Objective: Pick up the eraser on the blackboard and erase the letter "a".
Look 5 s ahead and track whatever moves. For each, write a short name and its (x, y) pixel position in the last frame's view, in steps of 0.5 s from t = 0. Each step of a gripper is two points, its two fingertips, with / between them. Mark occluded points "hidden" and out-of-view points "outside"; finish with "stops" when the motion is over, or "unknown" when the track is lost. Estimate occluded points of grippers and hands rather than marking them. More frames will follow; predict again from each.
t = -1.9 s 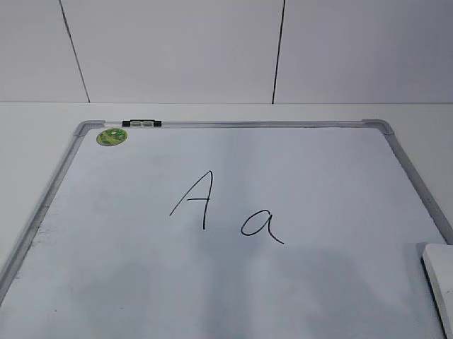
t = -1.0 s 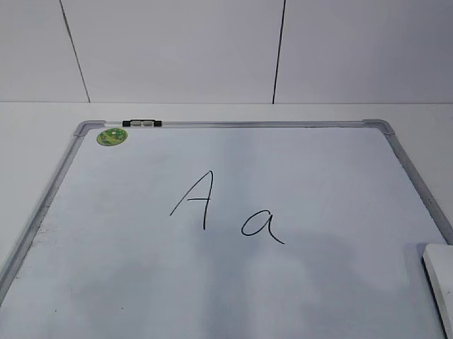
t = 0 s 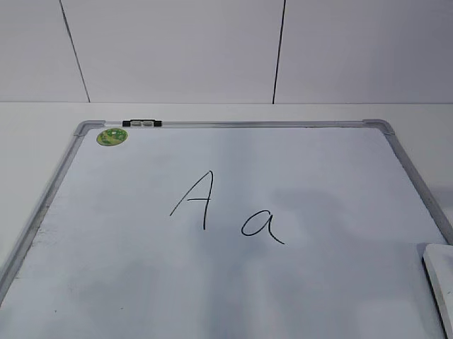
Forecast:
right gripper: outside outside outside outside outside (452, 290)/(452, 289) (445, 299)/(452, 297) (439, 297)/(452, 294) (436, 297)/(452, 294) (435, 294)/(452, 290) (434, 299)/(452, 295)

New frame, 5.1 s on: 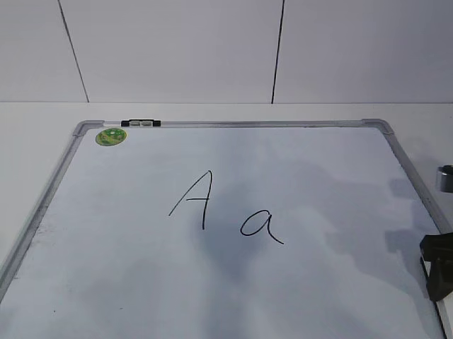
white eraser with black base: (452, 294) (452, 294) (452, 292) (452, 289) (452, 286) (452, 290) (448, 296) (442, 293) stops
left gripper: outside outside outside outside outside outside outside outside (0, 200)/(18, 198) (15, 215)/(36, 213) (19, 221)/(40, 219)
right gripper: (434, 301)/(452, 297) (435, 301)/(452, 297) (435, 297)/(452, 293) (436, 293)/(452, 288) (437, 289)/(452, 283) (436, 291)/(452, 285) (419, 297)/(452, 289) (414, 296)/(452, 286) stops

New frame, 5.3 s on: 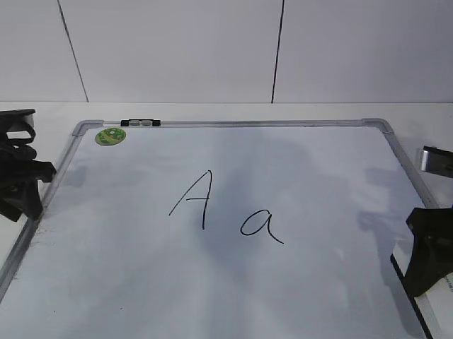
white eraser with black base: (439, 292) (439, 292) (439, 292) (439, 292) (439, 291) (438, 291) (378, 227) (315, 211) (293, 215) (291, 215) (281, 222)
left gripper: (16, 220)/(38, 218) (12, 220)/(33, 218) (15, 220)/(37, 218) (16, 223)/(37, 221) (22, 223)/(37, 221) (28, 222)/(37, 222) stops
right gripper: (413, 297)/(452, 287) (413, 297)/(452, 287) (414, 297)/(452, 287) (413, 297)/(452, 287) (413, 296)/(452, 286) (412, 295)/(452, 285) (351, 229)/(400, 218) (291, 215)/(339, 200) (270, 222)/(315, 205) (268, 222)/(313, 206) (258, 228)/(303, 209)

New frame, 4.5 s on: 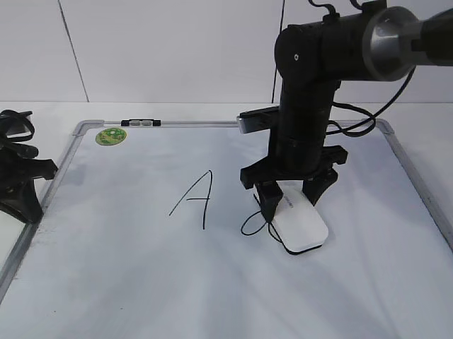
white eraser with black base: (291, 215) (280, 222) (270, 228) (281, 221) (294, 213) (291, 195) (348, 150) (408, 120) (426, 141) (420, 167) (416, 175)
right gripper: (268, 222)/(313, 206) (258, 229)/(303, 209) (248, 235)/(292, 213) (258, 228)/(303, 208) (271, 219)/(316, 202) (267, 200)/(315, 185) (321, 154)/(375, 143) (379, 123)/(436, 118) (396, 145)/(452, 141) (393, 170)/(448, 165) (390, 179)/(443, 173)

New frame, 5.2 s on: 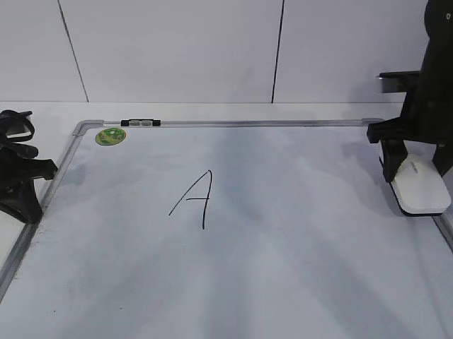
white eraser with black base: (415, 179) (412, 191) (412, 193) stops
left gripper: (28, 222)/(36, 222) (28, 222)/(36, 222) (28, 222)/(36, 222) (28, 222)/(36, 222) (28, 222)/(36, 222) (28, 222)/(36, 222) (28, 222)/(36, 222) (13, 187)/(28, 186) (0, 155)/(20, 154) outside outside
right gripper: (389, 182)/(442, 177) (386, 194)/(437, 189) (388, 196)/(438, 191) (389, 197)/(439, 193) (389, 199)/(440, 194) (388, 183)/(438, 180) (397, 152)/(447, 151) (406, 128)/(451, 128) (412, 112)/(452, 111) outside outside

